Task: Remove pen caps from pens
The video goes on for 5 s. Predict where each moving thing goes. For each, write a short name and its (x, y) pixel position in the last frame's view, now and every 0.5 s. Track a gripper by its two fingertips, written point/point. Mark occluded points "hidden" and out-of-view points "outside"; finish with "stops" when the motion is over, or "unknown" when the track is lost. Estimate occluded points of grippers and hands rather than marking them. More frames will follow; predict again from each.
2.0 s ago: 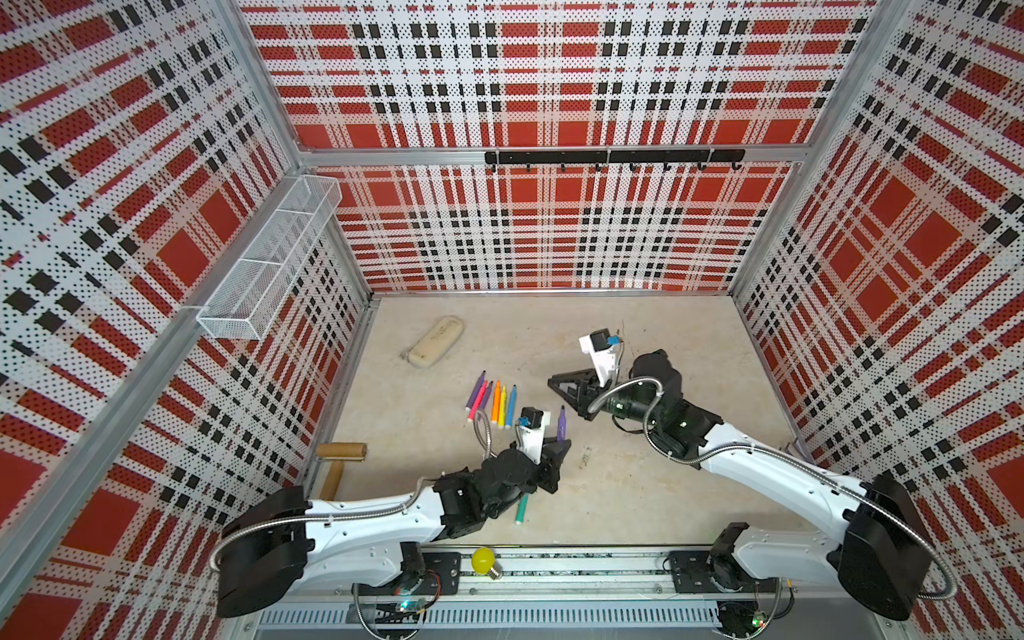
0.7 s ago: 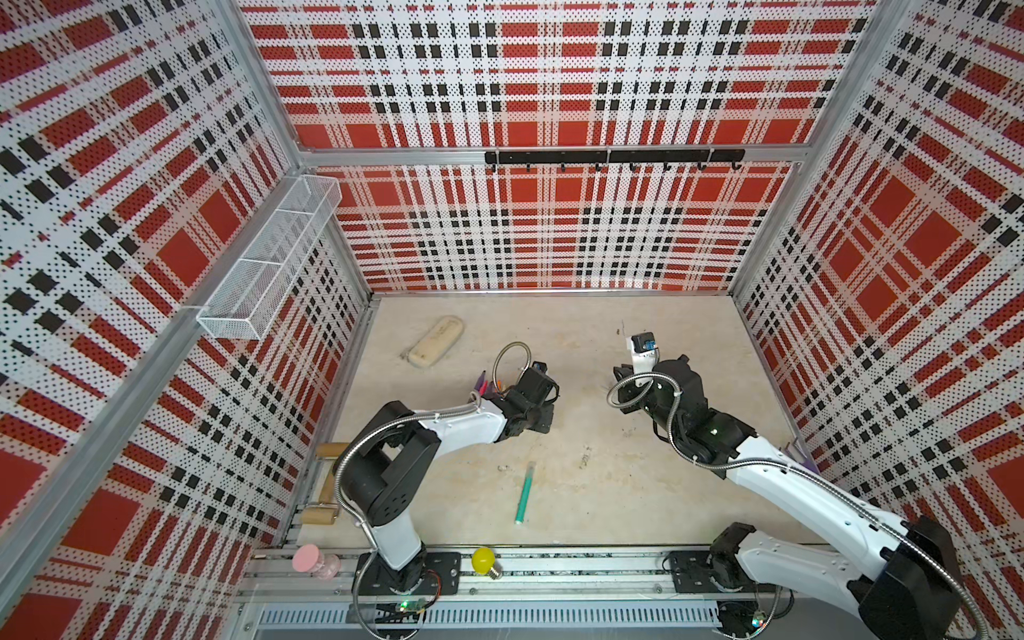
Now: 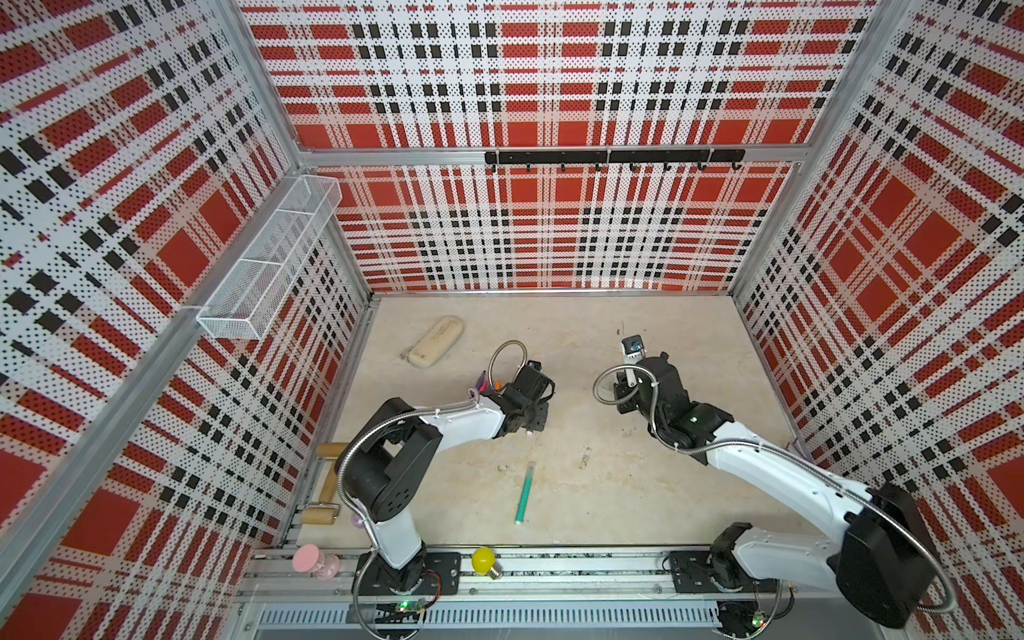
green pen: (525, 494) (525, 494) (525, 494) (525, 494) hidden (525, 494) hidden hidden hidden hidden (533, 458)
robot's left gripper: (526, 408)/(540, 411) (520, 387)/(539, 390) (510, 409)/(531, 415) (510, 460)/(532, 469) (510, 486)/(533, 495) (541, 483)/(556, 489) (524, 492)/(543, 501) (513, 503)/(532, 512) (527, 503)/(533, 505) (521, 478)/(526, 479) (525, 468)/(530, 470)
robot's right gripper: (620, 374)/(626, 373) (632, 388)/(638, 387) (631, 393)/(637, 392) (628, 392)/(638, 389) (618, 381)/(632, 378) (615, 375)/(631, 370) (615, 376)/(631, 372) (616, 375)/(633, 370) (617, 374)/(634, 370) (591, 396)/(602, 389) (543, 424)/(545, 415)

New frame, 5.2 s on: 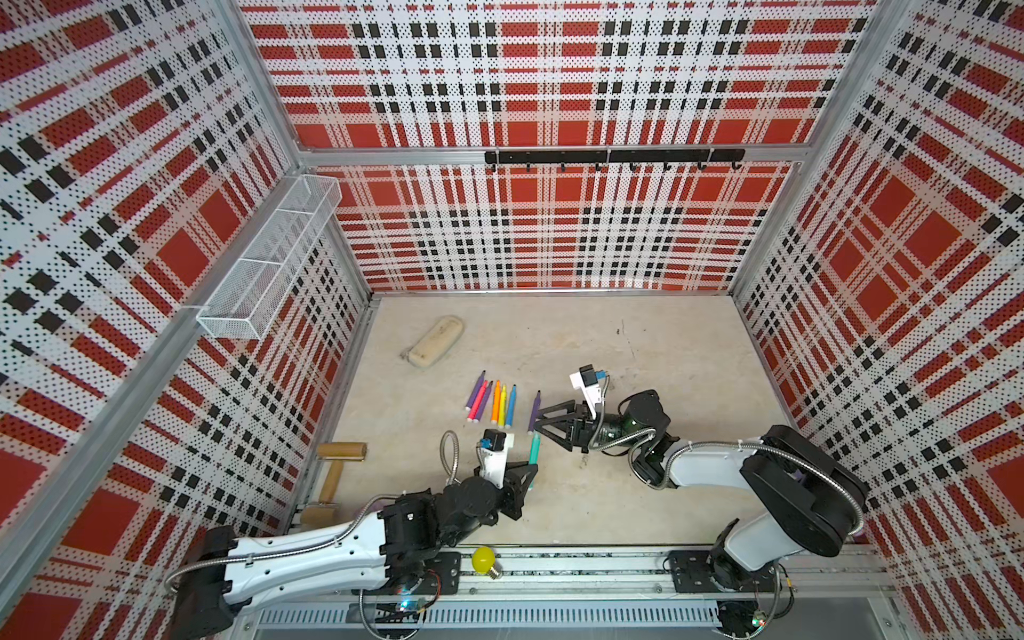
green pen: (533, 458) (538, 458) (542, 454) (565, 462) (569, 458) (591, 414) (585, 399) (566, 416) (558, 427) (559, 427) (570, 427)
robot's left gripper: (530, 465)/(536, 467) (536, 460)/(541, 463) (541, 460)/(546, 463) (564, 469)/(568, 472) (570, 468)/(574, 471) (545, 508)/(545, 509) (540, 464)/(555, 480) (540, 425)/(564, 443) (543, 418)/(566, 434) (560, 426)/(566, 430) (577, 432)/(582, 436)
robot's right gripper: (535, 426)/(537, 416) (534, 426)/(535, 423) (542, 423)/(542, 420) (566, 428)/(566, 425) (576, 426)/(576, 424) (624, 365)/(625, 363) (606, 367)/(608, 365) (562, 395)/(565, 392) (556, 406)/(558, 402) (557, 402)/(559, 398) (572, 398)/(573, 396)

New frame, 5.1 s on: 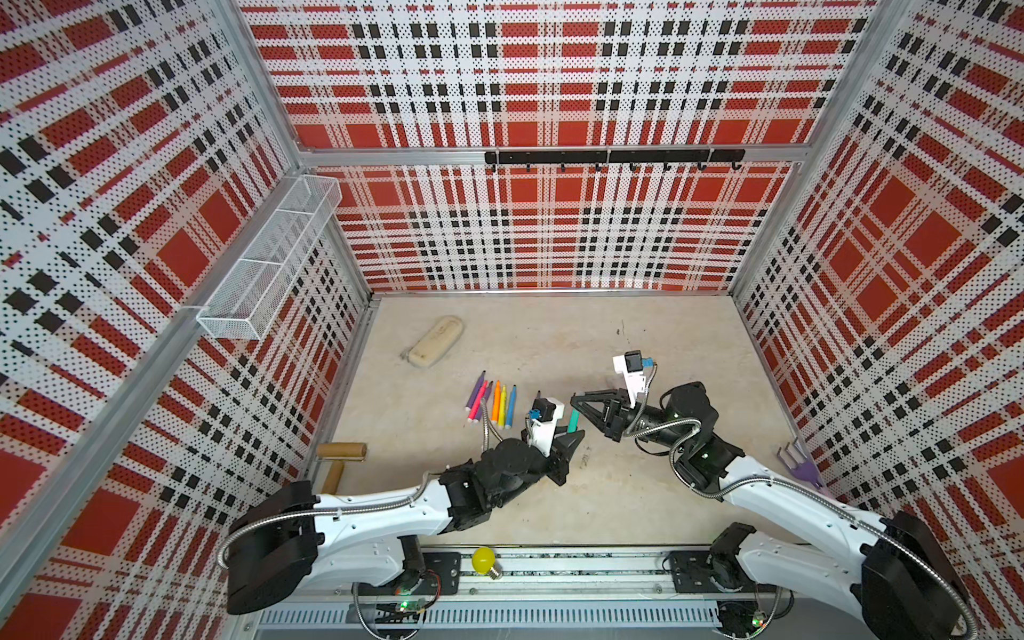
green pen: (571, 427) (572, 438) (565, 460) (548, 428) (534, 394) hidden hidden (525, 413) stops
robot's left gripper: (578, 432)/(582, 436) (583, 438)/(588, 442) (561, 479)/(566, 482) (534, 416)/(540, 418) (530, 410)/(535, 411) (524, 415)/(530, 416) (520, 412)/(529, 414) (520, 397)/(531, 399) (496, 388)/(513, 391) (490, 395)/(508, 398) (489, 395)/(509, 399)
robot's right gripper: (573, 397)/(575, 395) (582, 401)/(584, 398) (629, 356)/(631, 351) (627, 344)/(633, 342) (621, 371)/(627, 370) (625, 371)/(631, 369) (623, 372)/(629, 371) (618, 376)/(624, 375) (618, 385)/(624, 383) (619, 394)/(624, 392) (617, 400)/(623, 397)

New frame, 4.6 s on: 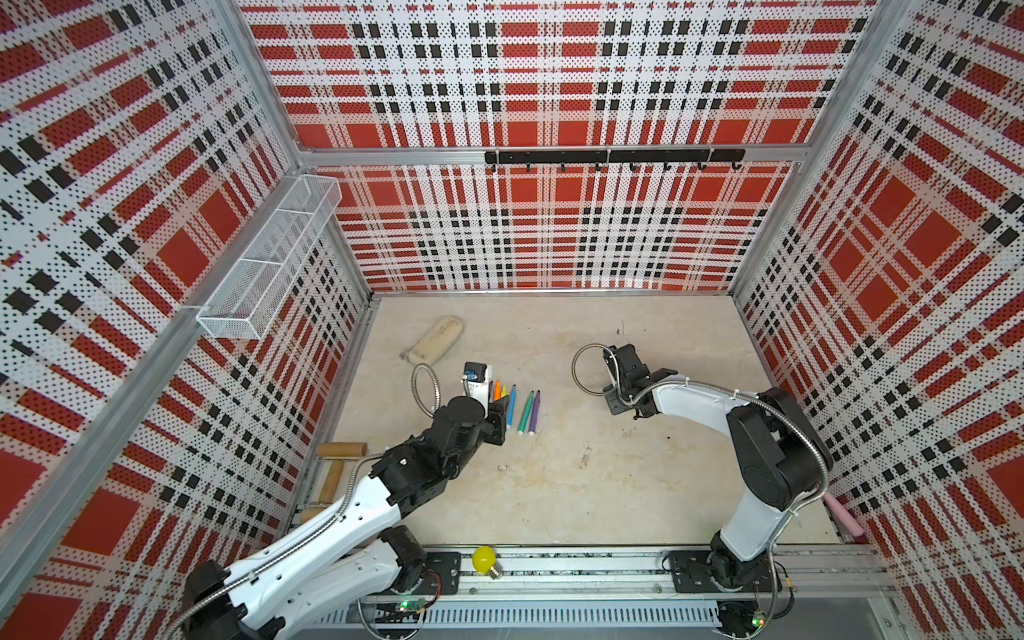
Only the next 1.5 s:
robot's left gripper: (490, 395)/(508, 399) (487, 395)/(510, 399) (460, 387)/(501, 392) (395, 410)/(438, 404)
robot's right gripper: (618, 396)/(624, 394) (616, 400)/(623, 397) (605, 387)/(626, 379) (644, 380)/(686, 374)

